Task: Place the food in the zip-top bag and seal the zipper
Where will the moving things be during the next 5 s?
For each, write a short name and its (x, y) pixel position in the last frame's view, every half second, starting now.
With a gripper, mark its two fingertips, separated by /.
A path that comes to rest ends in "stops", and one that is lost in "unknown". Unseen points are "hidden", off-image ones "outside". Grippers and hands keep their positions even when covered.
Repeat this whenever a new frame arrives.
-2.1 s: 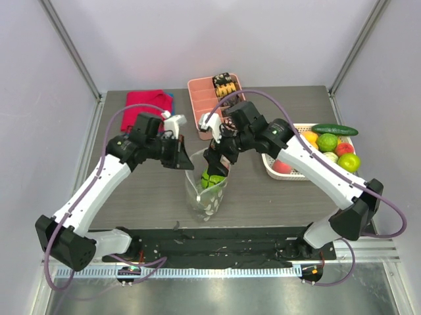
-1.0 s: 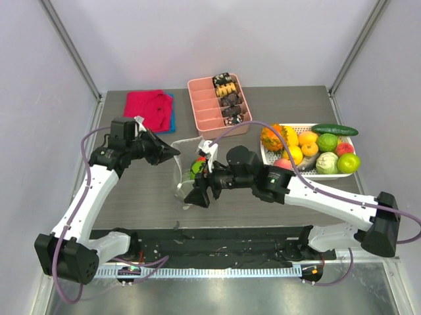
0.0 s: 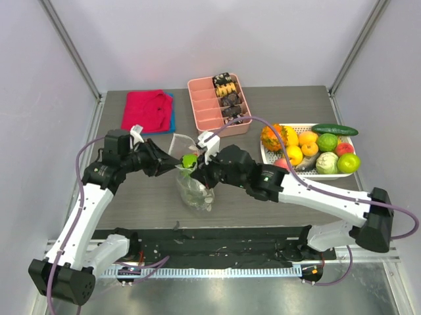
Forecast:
clear polka-dot zip-top bag: (193, 173) (206, 195) (211, 196) (212, 196) (211, 195) stops
green toy watermelon: (191, 164) (196, 188) (198, 197) (202, 199) (203, 196) (206, 195) (199, 190) stops
left gripper: (180, 164)/(181, 161) (183, 175)/(170, 157) (199, 201)/(198, 168) (210, 203)/(210, 170) (214, 201)/(216, 173) (219, 195)/(219, 188) (205, 188)/(205, 185) (209, 184)/(209, 181) (209, 184)/(209, 181) (209, 184)/(209, 182) (215, 188)/(213, 180)
right gripper: (191, 175)/(193, 175) (209, 188)/(210, 186) (218, 192)/(218, 190) (221, 193)/(221, 190) (223, 193)/(223, 191) (227, 195)/(228, 189) (239, 188)/(249, 166) (238, 188)/(245, 175) (235, 186)/(239, 177) (232, 183)/(234, 177) (232, 182)/(233, 179)

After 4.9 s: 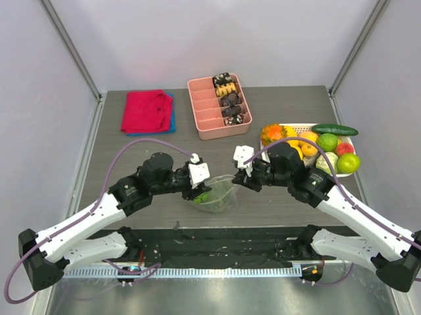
clear polka-dot zip-top bag: (213, 192) (211, 192) (206, 187) (206, 187) (206, 188) (208, 190) (209, 190) (212, 190) (215, 189) stops
green toy watermelon: (200, 193) (199, 192) (196, 189) (195, 190) (197, 191) (198, 193) (199, 195) (201, 191) (204, 188) (207, 188) (210, 192)
red toy fruit: hidden hidden (187, 177) (188, 178) (189, 179) (191, 181) (192, 182) hidden hidden (198, 184) (199, 185)
left gripper: (211, 190)/(209, 183) (223, 183)/(222, 172) (223, 175)/(223, 170) (223, 176)/(221, 171) (223, 178)/(221, 168) (231, 182)/(230, 167) (233, 180)/(232, 174) (215, 178)/(215, 175) (191, 178)/(191, 174) (178, 179)/(177, 173) (181, 186)/(176, 171)
right gripper: (232, 182)/(233, 179) (232, 182)/(233, 179) (236, 189)/(243, 172) (233, 186)/(239, 172) (229, 177)/(232, 174) (229, 179)/(231, 176) (232, 180)/(234, 178) (237, 177)/(239, 175) (244, 174)/(246, 172) (249, 174)/(250, 172) (247, 176)/(249, 174)

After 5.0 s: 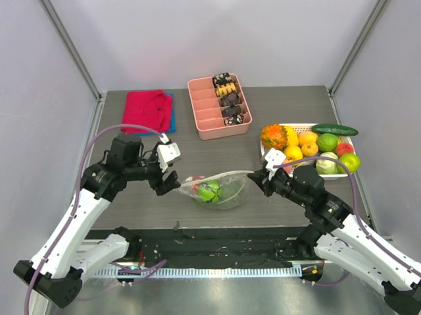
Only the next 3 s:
clear polka-dot zip-top bag: (217, 188) (214, 190) (214, 176) (211, 161) (208, 180) (206, 188) (206, 188)
green toy watermelon: (210, 192) (209, 194) (206, 178) (204, 166) (201, 187) (200, 198) (200, 198)
red toy fruit: (199, 185) (199, 187) (197, 179) hidden (189, 179) stops
left gripper: (180, 186)/(175, 171) (212, 191)/(209, 174) (212, 165)/(211, 161) (211, 160)/(210, 156) (210, 168)/(208, 151) (182, 168)/(176, 141) (158, 164)/(151, 135)
right gripper: (247, 176)/(249, 174) (245, 177)/(247, 175) (238, 177)/(253, 160) (241, 166)/(261, 148) (250, 167)/(266, 151) (264, 164)/(278, 149) (272, 161)/(285, 147)

